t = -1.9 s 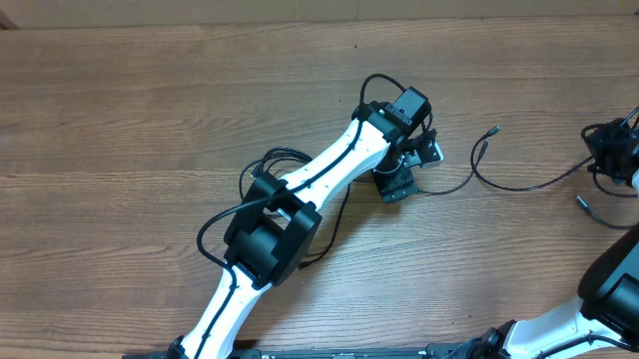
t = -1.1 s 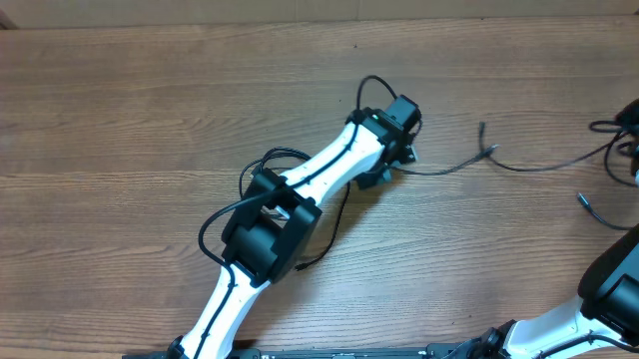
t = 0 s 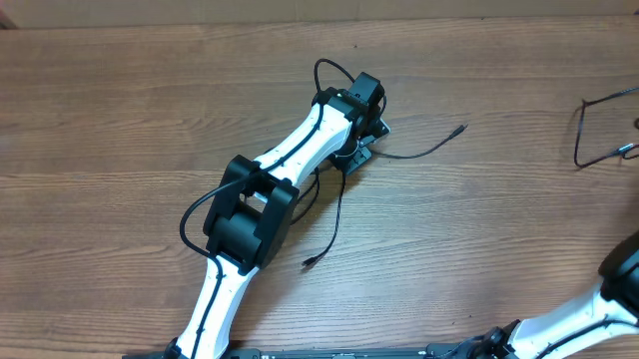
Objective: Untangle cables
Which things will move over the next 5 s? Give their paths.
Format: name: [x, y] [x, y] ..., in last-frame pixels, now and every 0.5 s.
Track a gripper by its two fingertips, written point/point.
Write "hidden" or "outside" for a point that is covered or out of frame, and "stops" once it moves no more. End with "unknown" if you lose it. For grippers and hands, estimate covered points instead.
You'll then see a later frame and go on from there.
thin black USB cable: [334, 166] [334, 165] [317, 141] [301, 122] [290, 123] [278, 123] [276, 124] [280, 120] [312, 108] [348, 101] [344, 97]
looped black USB cable: [291, 194] [291, 194] [291, 194] [291, 194] [291, 194] [291, 194] [291, 194] [291, 194] [316, 194] [366, 195] [356, 206]
robot's left gripper: [346, 162]/[346, 162] [351, 154]/[351, 154] [373, 82]/[373, 82] outside outside [274, 0]/[275, 0] [273, 0]/outside [273, 0]/[273, 0] [282, 16]/[282, 16] [328, 48]/[328, 48] [331, 51]/[331, 51]
robot's right gripper: outside outside [518, 85]/[555, 119] [387, 141]/[418, 152] [296, 191]/[324, 164] [278, 202]/[307, 171] [285, 190]/[297, 177] [292, 173]/[292, 173] [355, 106]/[355, 106] [369, 99]/[369, 99] [382, 65]/[382, 65]

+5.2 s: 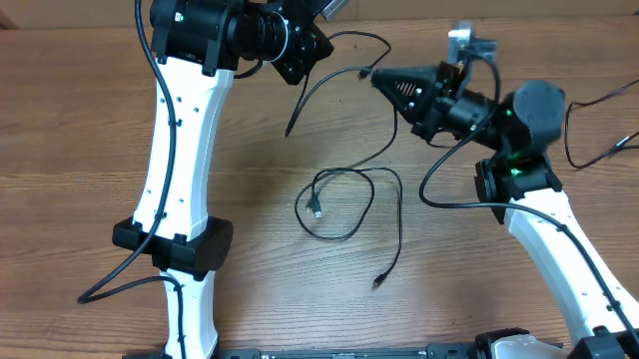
thin black USB cable: [342, 96] [357, 95] [333, 124] [343, 110] [334, 97] [332, 96] [335, 98] [341, 103] [345, 107] [345, 108] [347, 118]
robot's left gripper: [331, 51]/[331, 51] [333, 59]/[333, 59] [354, 77]/[354, 77] [360, 43]/[360, 43] [341, 25]/[341, 25] [334, 23]/[335, 23] [329, 46]/[329, 46] [361, 75]/[361, 75] [352, 66]/[352, 66] [345, 67]/[345, 67] [346, 74]/[346, 74]
robot's right gripper: [377, 75]/[378, 74] [392, 59]/[396, 56] [391, 54]/[405, 47] [362, 106]/[409, 86] [352, 129]/[384, 147] [349, 110]/[364, 146] [370, 93]/[372, 96] [366, 76]/[368, 82] [362, 79]/[363, 90] [360, 81]/[360, 91] [373, 66]/[372, 78]

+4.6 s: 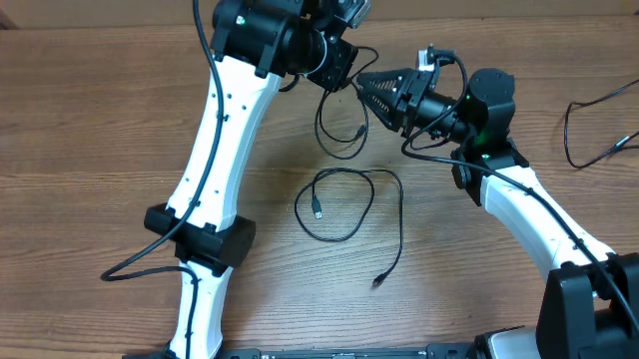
thin black USB cable: [344, 108] [348, 121] [350, 127] [347, 125] [345, 128] [348, 129] [355, 124] [414, 111] [516, 103] [526, 79] [537, 56]
robot's left gripper: [345, 69]/[345, 69] [348, 75]/[349, 75] [353, 72]/[354, 72] [354, 71]/[354, 71] [344, 83]/[344, 83] [343, 93]/[343, 93] [353, 100]/[353, 100] [337, 89]/[372, 112] [333, 87]/[376, 115] stops
robot's right gripper: [361, 77]/[361, 88] [376, 63]/[374, 75] [391, 88]/[402, 104] [364, 126]/[374, 146] [355, 95]/[356, 107] [359, 74]/[355, 96] [363, 72]/[360, 83] [392, 77]/[392, 77] [521, 72]/[521, 72] [539, 50]/[539, 50] [545, 25]/[545, 25]

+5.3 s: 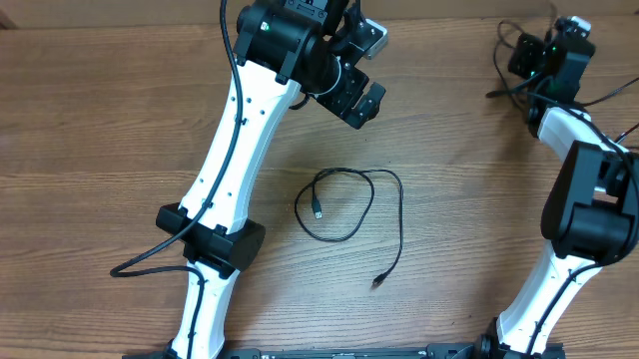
thin black USB cable: [519, 56] [492, 70] stops
robot's left gripper: [333, 86]/[376, 114] [333, 85]/[376, 114] [333, 85]/[376, 114] [333, 85]/[376, 114] [333, 85]/[376, 114] [333, 85]/[376, 114] [334, 84]/[377, 112] [268, 42]/[321, 69] [130, 43]/[213, 57] outside outside
robot's right gripper: [522, 38]/[542, 47] [543, 29]/[587, 55] [475, 107]/[513, 140] [431, 136]/[473, 163] [378, 174]/[418, 177] [371, 176]/[415, 173] [372, 176]/[416, 170] [373, 178]/[416, 171] [359, 178]/[400, 161] [349, 179]/[387, 157] [352, 180]/[390, 157]

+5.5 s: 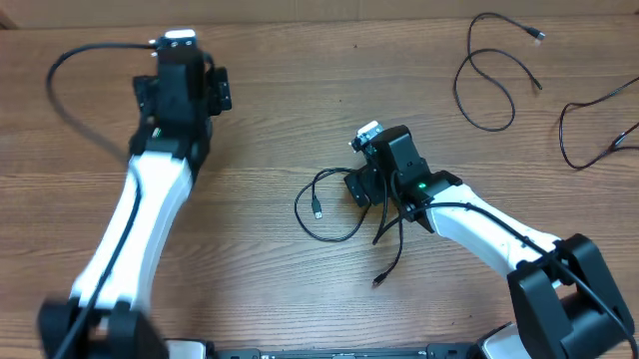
looped black USB cable: [352, 210] [363, 203] [374, 196] [432, 200] [522, 210] [576, 216] stops
robot's left gripper: [154, 82]/[208, 76] [124, 67]/[186, 54] [123, 66]/[186, 53] [92, 64]/[162, 45] [91, 64]/[162, 46] [96, 63]/[167, 46] [53, 78]/[135, 58] [15, 139]/[107, 116] [101, 249]/[172, 239] [104, 280]/[174, 272] [104, 281]/[174, 273]
robot's right gripper: [352, 178]/[390, 154] [350, 178]/[378, 157] [374, 180]/[374, 180] [507, 194]/[507, 194] [608, 246]/[610, 247] [634, 161]/outside [595, 117]/outside [564, 161]/[634, 193] [564, 182]/[634, 215] stops

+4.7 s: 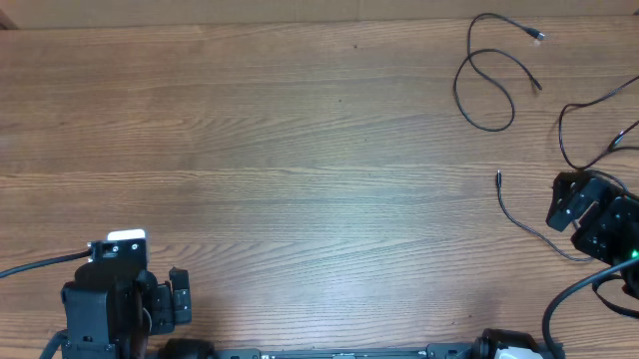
robot's left gripper: [104, 281]/[174, 273] [104, 281]/[175, 273] [104, 281]/[175, 273] [104, 281]/[174, 273] [104, 281]/[174, 273] [104, 281]/[174, 273] [104, 281]/[174, 273] [104, 281]/[174, 273] [104, 281]/[174, 273] [100, 287]/[172, 278] [86, 314]/[162, 302]
robot's right gripper: [564, 182]/[634, 215] [561, 186]/[631, 218] [548, 193]/[616, 223] [532, 199]/[593, 216] [498, 197]/[552, 199] [476, 192]/[526, 190] [471, 197]/[517, 200] stops

